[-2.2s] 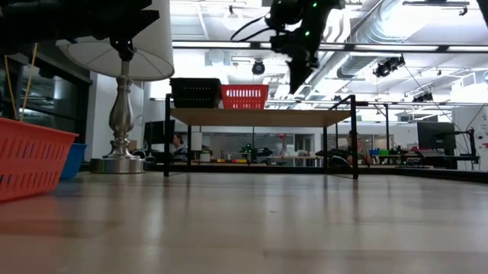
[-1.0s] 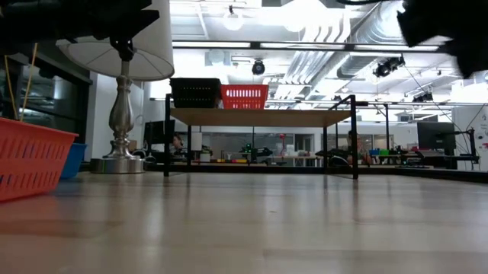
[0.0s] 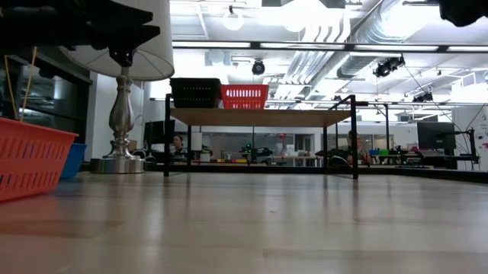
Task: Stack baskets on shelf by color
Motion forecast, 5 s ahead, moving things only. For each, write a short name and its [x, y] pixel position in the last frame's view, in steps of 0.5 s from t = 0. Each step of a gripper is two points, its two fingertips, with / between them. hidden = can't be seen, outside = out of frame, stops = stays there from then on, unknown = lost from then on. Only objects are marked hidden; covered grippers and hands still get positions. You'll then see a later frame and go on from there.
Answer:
red plastic basket: hidden hidden hidden [486, 145] [401, 47] [273, 2] [253, 0] [251, 31] [248, 62] [247, 70] [249, 71]
robot's right gripper: outside outside outside outside [387, 23]/[387, 23] outside outside [244, 23]/[244, 23] [241, 62]/[241, 62] [240, 69]/[240, 69] [240, 69]/[240, 69]

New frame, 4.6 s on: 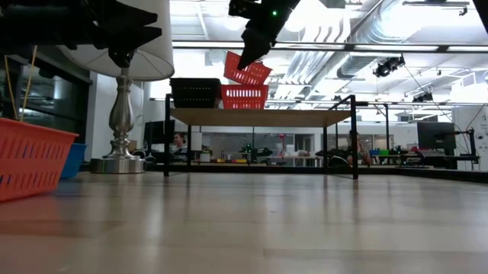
red plastic basket: [247, 70] [249, 72] [252, 75] [252, 80] [252, 86] [252, 92] stops
robot's right gripper: [239, 69]/[239, 69] [242, 71]/[242, 71] [245, 74]/[245, 74] [247, 74]/[248, 71] [250, 64]/[252, 60] [284, 70]/[285, 69] [286, 89]/[286, 89] [280, 93]/[280, 93] [275, 92]/[275, 92] [308, 72]/[308, 72] [326, 66]/[326, 66]

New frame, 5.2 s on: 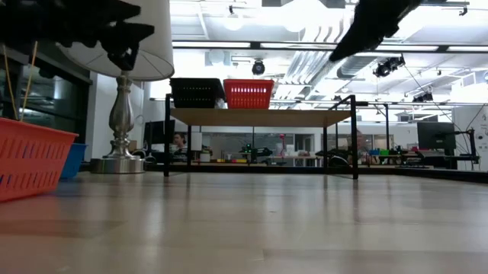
red plastic basket: [21, 158] [21, 158] [18, 158] [15, 158] [87, 114] [178, 59] [251, 22] [250, 46] [248, 54] [247, 54] [248, 59]
robot's left gripper: [152, 27]/[139, 11] [92, 70]/[54, 57] [89, 116]/[44, 120] [71, 147]/[26, 153] [76, 145]/[73, 146] outside outside [244, 28]/[244, 28] [239, 34]/[239, 34] stops
robot's right gripper: [331, 60]/[331, 60] [327, 36]/[327, 36] [328, 37]/[328, 37] [328, 37]/[328, 37] [328, 38]/[328, 38] [328, 39]/[328, 39] [329, 44]/[329, 44] [333, 52]/[333, 52] stops

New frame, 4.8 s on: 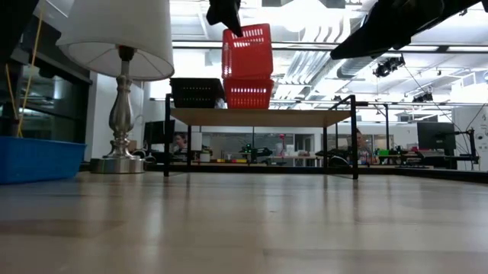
red plastic basket: [248, 54] [248, 67] [251, 88] stops
robot's left gripper: [240, 34]/[240, 34] [242, 33]/[242, 36] [240, 30]/[240, 35] [236, 12]/[236, 13] outside outside outside outside outside outside outside
robot's right gripper: [334, 55]/[334, 55] [334, 55]/[334, 55] [334, 55]/[334, 55] [320, 49]/[320, 49] [303, 91]/[303, 91] [282, 94]/[282, 94] [295, 81]/[295, 81] [349, 87]/[349, 87] [467, 73]/[467, 73] outside outside

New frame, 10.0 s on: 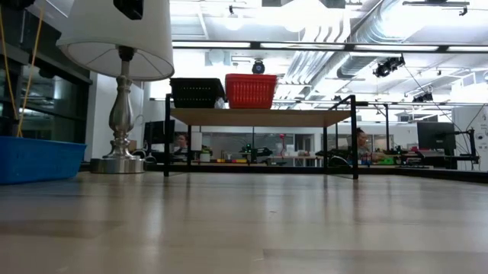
blue plastic basket: hidden [410, 33] [323, 61] [320, 81] [312, 93] [307, 95] [303, 95] stops
robot's left gripper: outside outside outside [189, 10]/[189, 10] [192, 19]/[192, 19] stops
robot's right gripper: outside [364, 39]/[364, 39] [307, 50]/[307, 50] [307, 71]/[307, 71] [299, 91]/[299, 91] [295, 97]/[295, 96] [296, 95]/[294, 90] [319, 63]/[318, 63] [332, 82]/[332, 82] [315, 82]/[315, 82] [304, 87]/[304, 87]

